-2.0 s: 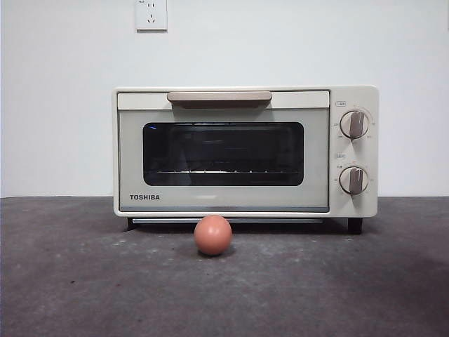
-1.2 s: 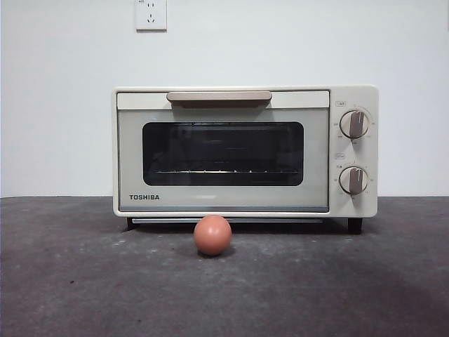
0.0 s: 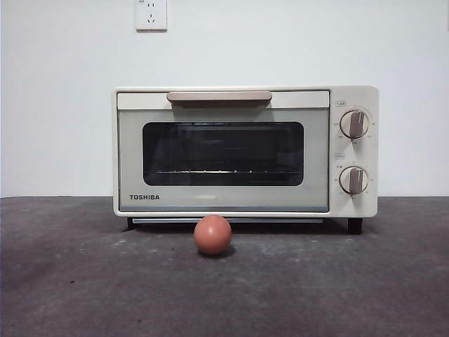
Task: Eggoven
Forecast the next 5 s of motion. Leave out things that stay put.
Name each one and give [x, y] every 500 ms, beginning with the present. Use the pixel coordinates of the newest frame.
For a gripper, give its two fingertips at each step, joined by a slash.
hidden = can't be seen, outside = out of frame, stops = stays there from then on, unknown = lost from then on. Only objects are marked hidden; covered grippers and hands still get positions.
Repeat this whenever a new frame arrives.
brown egg: [213, 235] [213, 235] [213, 235] [213, 235] [213, 235] [213, 235] [215, 236] [217, 228] [229, 105] hidden hidden
right gripper: outside outside [299, 51]/[350, 97] [200, 145]/[256, 168] [178, 215]/[236, 225] [182, 242]/[236, 245] [191, 248]/[233, 248] [194, 241]/[234, 241] [202, 114]/[249, 116] outside outside

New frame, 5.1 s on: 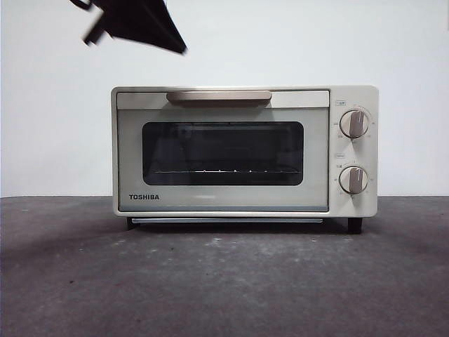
brown egg: hidden hidden hidden hidden hidden hidden hidden [265, 144] [265, 152] [261, 163] [262, 165]
oven door with glass window: [223, 151] [223, 151] [223, 151] [221, 159] [217, 227] stops
left gripper: [183, 53]/[187, 49] [204, 93]/[207, 90] [210, 95]/[214, 91] [243, 124]/[248, 120] [224, 46]/[231, 41] outside outside outside outside outside outside
right gripper: outside outside outside outside outside outside outside [243, 147]/[279, 154] [244, 155]/[280, 162] [240, 166]/[275, 174] [237, 165]/[274, 176]

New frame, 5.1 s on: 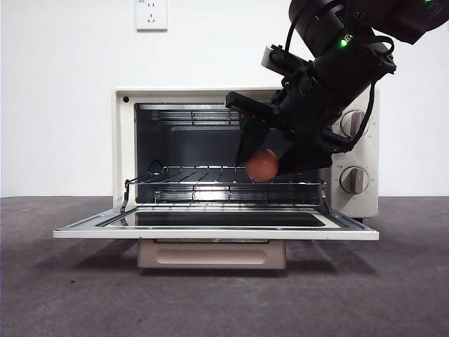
brown egg: [262, 165] [262, 165] [262, 165] [262, 165] [264, 163] [263, 155] [260, 153] [260, 158] stops
oven door with glass window: [217, 227] [217, 227] [217, 227] [217, 227] [219, 220] [222, 185] [224, 151] stops
left gripper: outside outside [37, 79]/[42, 73] [79, 199]/[83, 194] [93, 241]/[97, 235] [115, 199]/[118, 193] [130, 134]/[133, 129] [126, 82]/[128, 78] [112, 40]/[114, 35] outside outside
right gripper: [236, 165]/[274, 176] [244, 96]/[281, 112] [247, 7]/[288, 32] outside outside outside outside outside outside outside outside

